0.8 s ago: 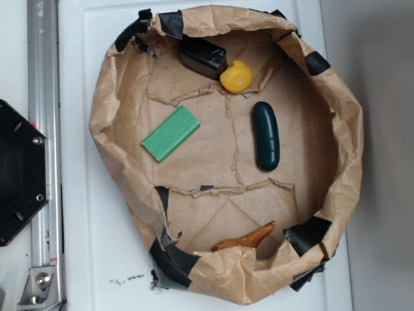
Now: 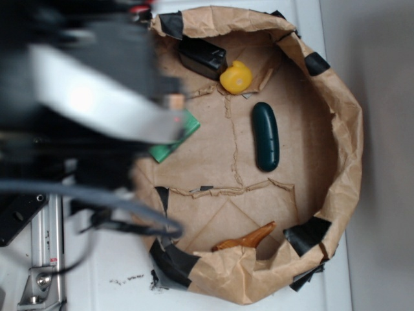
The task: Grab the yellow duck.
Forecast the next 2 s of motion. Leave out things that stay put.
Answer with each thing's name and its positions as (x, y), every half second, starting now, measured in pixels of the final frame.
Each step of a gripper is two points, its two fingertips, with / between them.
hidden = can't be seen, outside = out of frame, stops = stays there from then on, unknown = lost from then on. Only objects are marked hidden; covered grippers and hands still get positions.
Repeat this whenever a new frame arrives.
yellow rubber duck: (236, 77) (236, 77) (241, 69) (242, 71) (241, 77)
black robot gripper: (146, 58)/(129, 149) (244, 110)/(215, 184) (258, 77)/(224, 131) (257, 61)/(227, 97) (251, 62)/(225, 89)

